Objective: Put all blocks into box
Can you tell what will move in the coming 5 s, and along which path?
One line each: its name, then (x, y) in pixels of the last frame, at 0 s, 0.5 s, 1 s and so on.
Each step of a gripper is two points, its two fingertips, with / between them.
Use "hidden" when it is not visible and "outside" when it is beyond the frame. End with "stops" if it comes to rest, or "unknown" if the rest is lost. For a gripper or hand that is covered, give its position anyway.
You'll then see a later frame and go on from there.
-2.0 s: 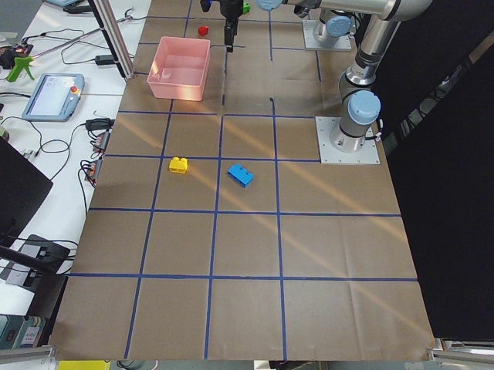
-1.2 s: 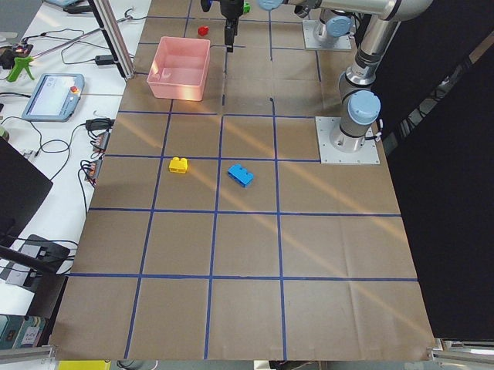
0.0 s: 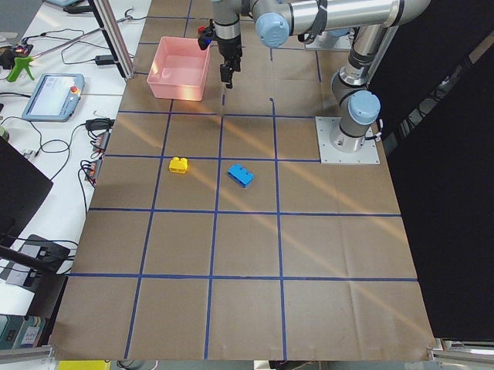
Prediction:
blue block: (240, 175) (240, 175) (240, 175) (240, 175) (240, 175) (240, 176) (239, 176) (233, 169) (215, 147) (197, 124) (190, 90)
robot's left gripper: (230, 86)/(238, 71) (228, 129)/(239, 113) (232, 162)/(245, 147) (239, 177)/(251, 162) (239, 183)/(250, 168) (238, 185)/(249, 170) (238, 185)/(248, 173) (236, 183)/(245, 173) (213, 160)/(223, 152) (189, 122)/(201, 115) (181, 85)/(195, 81)
robot's right gripper: outside outside outside outside outside outside (248, 5)/outside (248, 9)/(243, 2) (249, 12)/(244, 5) stops

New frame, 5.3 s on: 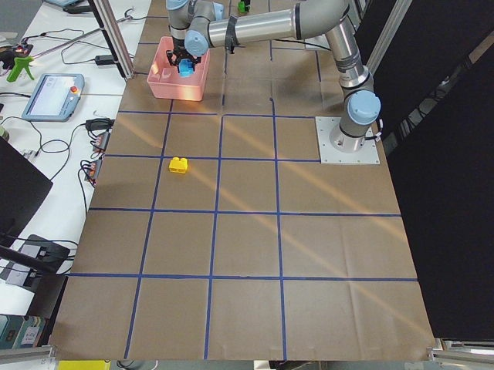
blue block: (185, 68) (187, 74) (189, 77) (191, 78) stops
green block: (244, 8) (243, 5) hidden hidden hidden (211, 11) (206, 27) (200, 44) (197, 56) (198, 60) (199, 65)
robot's left gripper: (181, 72)/(194, 71) (183, 79)/(195, 78) (185, 82)/(198, 81) (178, 75)/(196, 74) (168, 86)/(188, 82) (173, 124)/(190, 114) (173, 152)/(186, 138) (177, 166)/(187, 150) (176, 173)/(186, 158) (178, 174)/(185, 163) (174, 167)/(181, 157)
robot's right gripper: (247, 12)/(244, 6) (247, 11)/(244, 6) (246, 2)/outside outside outside (213, 18)/(214, 10) (201, 42)/(202, 34) (198, 56)/(199, 48) (199, 63)/(200, 55) (199, 60)/(200, 50) (195, 41)/(196, 32)

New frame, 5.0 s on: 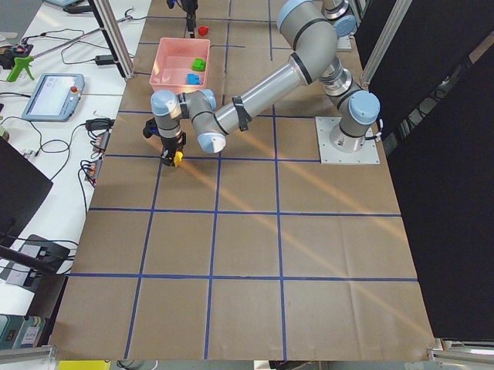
yellow block: (174, 158) (181, 125) (188, 91) (194, 69) (197, 70) (201, 72) stops
red block: (203, 31) hidden hidden hidden hidden hidden hidden (199, 19) (198, 15) (187, 33) (182, 49)
robot's left gripper: (174, 167)/(181, 157) (168, 123)/(178, 116) (181, 81)/(193, 77) (193, 73)/(203, 70) (190, 69)/(206, 65) (179, 68)/(196, 62) (190, 59)/(208, 50) (209, 51)/(222, 39) (228, 52)/(232, 38) (239, 54)/(237, 39) (238, 55)/(236, 40)
robot's right gripper: (195, 41)/(196, 32) (194, 19)/(192, 11) (201, 10)/(193, 3) (206, 21)/(197, 14) (209, 33)/(201, 26) (208, 37)/(200, 30) (206, 36)/(202, 32) (203, 28)/(200, 25) (200, 22)/(198, 19) (190, 36)/(189, 32) (182, 56)/(182, 52)

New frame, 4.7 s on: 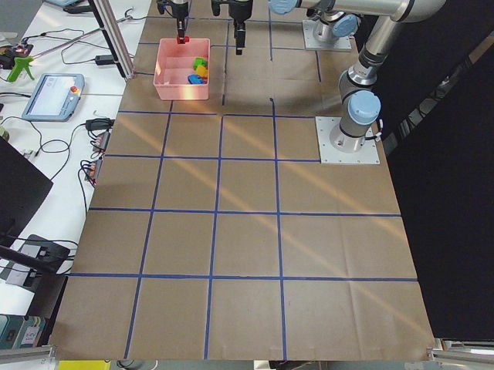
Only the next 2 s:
red block: (183, 39) (182, 54) (183, 59) stops
robot's right gripper: (185, 43)/(185, 39) (183, 59)/(183, 55) (183, 52)/(185, 42) (201, 23)/(203, 13) (233, 4)/outside

